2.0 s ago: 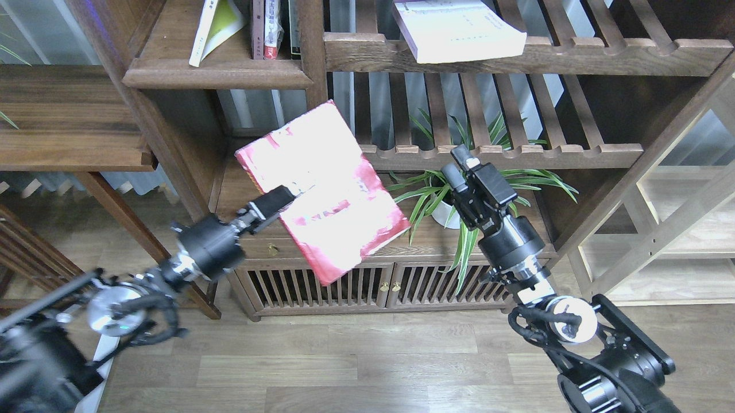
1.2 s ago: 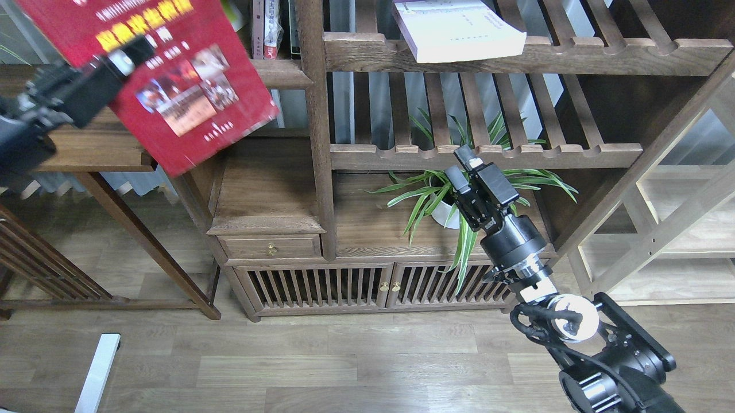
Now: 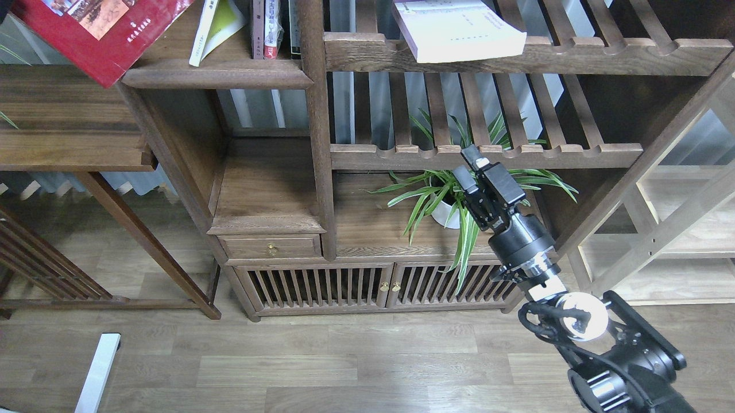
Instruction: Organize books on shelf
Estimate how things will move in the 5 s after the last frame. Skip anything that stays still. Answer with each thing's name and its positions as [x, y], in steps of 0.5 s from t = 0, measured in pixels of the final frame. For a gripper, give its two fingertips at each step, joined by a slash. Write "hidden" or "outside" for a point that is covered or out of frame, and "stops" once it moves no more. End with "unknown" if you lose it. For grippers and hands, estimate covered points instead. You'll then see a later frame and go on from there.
red book: [99, 9] [118, 5] [122, 2] hidden hidden hidden hidden [186, 1] [174, 13] [178, 18] [179, 18]
robot's right gripper: [477, 149]/[440, 169] [503, 141]/[464, 162] [519, 135]/[477, 154] [528, 135]/[485, 153] [531, 139]/[489, 158] [542, 142]/[500, 160] [548, 141]/[505, 158] [553, 140]/[509, 157] [558, 142]/[515, 159] [562, 142]/[518, 159] [564, 135]/[518, 153]

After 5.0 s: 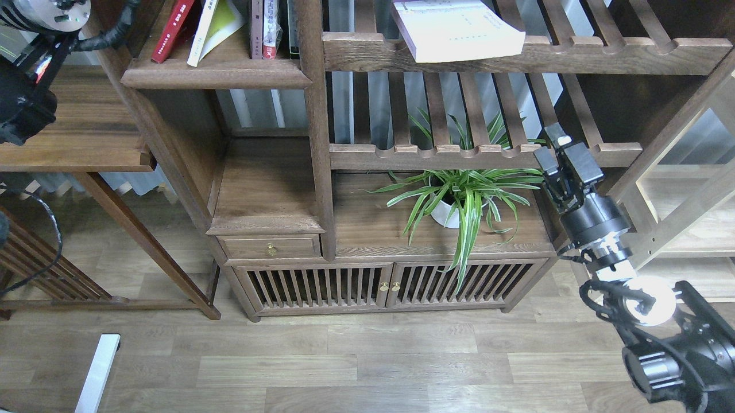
robot's left gripper: outside outside outside outside [308, 7]/[365, 73] [330, 63]/[379, 122] [333, 76]/[381, 133] [333, 87]/[380, 143] [331, 89]/[378, 145] stops
robot's right gripper: [565, 132]/[519, 150] [613, 116]/[559, 130] [612, 124]/[558, 141] [576, 124]/[526, 144] [535, 73]/[483, 95] [493, 64]/[445, 87] [486, 48]/[439, 72] [483, 41]/[438, 67] [479, 39]/[436, 64] [478, 35]/[444, 55] [475, 40]/[446, 58]

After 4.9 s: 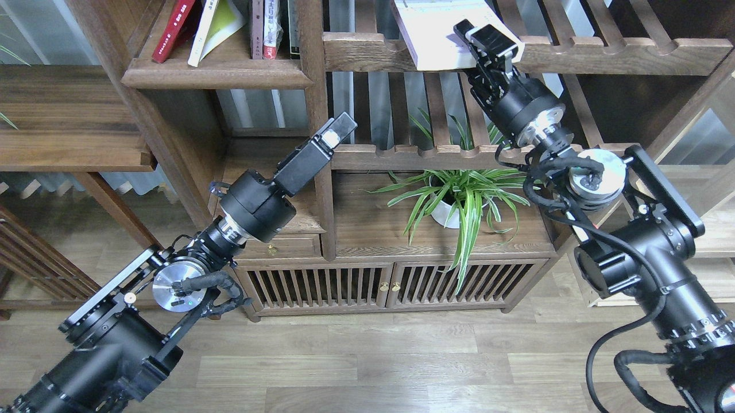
white book: [454, 30] [454, 32] [454, 31] [457, 30] [462, 34] [439, 44] [395, 54] [378, 61] [358, 70] [337, 71] [330, 70]
robot's left gripper: [328, 93]/[375, 147] [327, 92]/[375, 146] [327, 92]/[374, 145] [324, 100]/[370, 153] [321, 73]/[375, 122] [316, 50]/[373, 95] [345, 52]/[395, 106] [321, 30]/[369, 85] [332, 26]/[371, 75] [324, 29]/[351, 62] [329, 38]/[340, 51]
robot's right gripper: [476, 39]/[445, 58] [467, 47]/[447, 59] [462, 43]/[454, 47] [462, 36]/[459, 38] [467, 33]/[465, 35] [444, 58]/[442, 59] [403, 74]/[400, 76] [391, 82]/[388, 84] [373, 94]/[371, 96] [353, 96]/[350, 98] [340, 99]/[337, 102]

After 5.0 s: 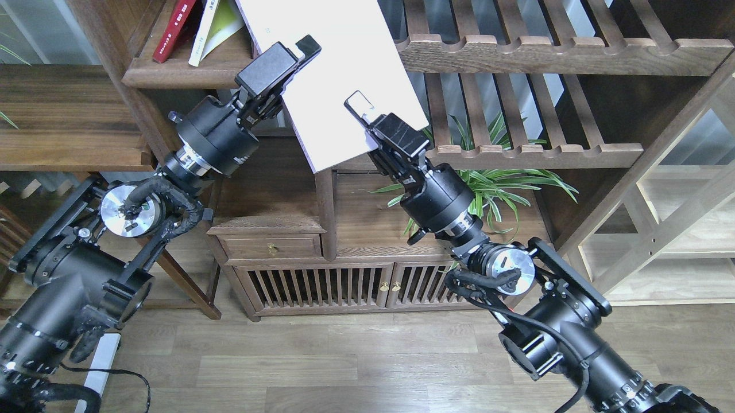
white book: [330, 70] [325, 73] [304, 69] [268, 59] [233, 50] [138, 25] [46, 10] [47, 7] [85, 4] [110, 1] hidden
robot's left gripper: [329, 39]/[339, 50] [327, 46]/[328, 48] [325, 46]/[327, 48] [298, 54]/[299, 56] [229, 2]/[230, 3] outside outside outside outside outside outside
robot's right gripper: [340, 99]/[337, 102] [350, 92]/[329, 111] [362, 85]/[326, 119] [416, 65]/[371, 98] [430, 73]/[385, 104] [433, 78]/[389, 109] [453, 85]/[408, 117] [466, 89]/[421, 120] [491, 87]/[444, 115] [501, 102]/[455, 128] [503, 105]/[456, 130]

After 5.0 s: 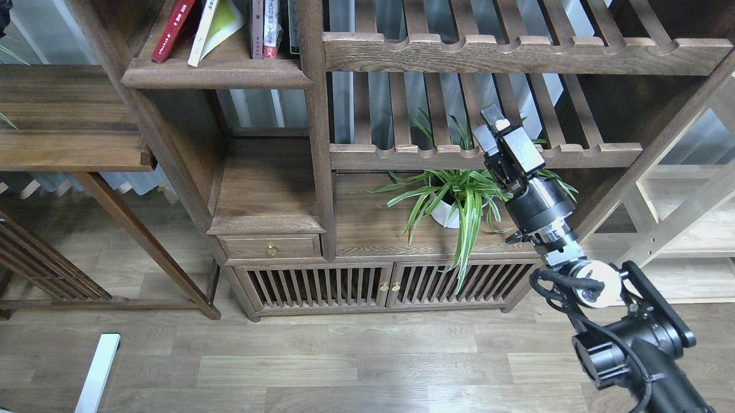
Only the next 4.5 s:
robot's left gripper: outside outside outside outside outside outside outside outside outside outside/[428, 9]
robot's right gripper: [503, 105]/[457, 131] [510, 109]/[464, 134] [519, 110]/[472, 134] [523, 120]/[477, 142] [524, 120]/[477, 142] [522, 120]/[476, 143] [516, 119]/[471, 143] [517, 109]/[470, 132] [513, 58]/[460, 82] [495, 43]/[442, 66]

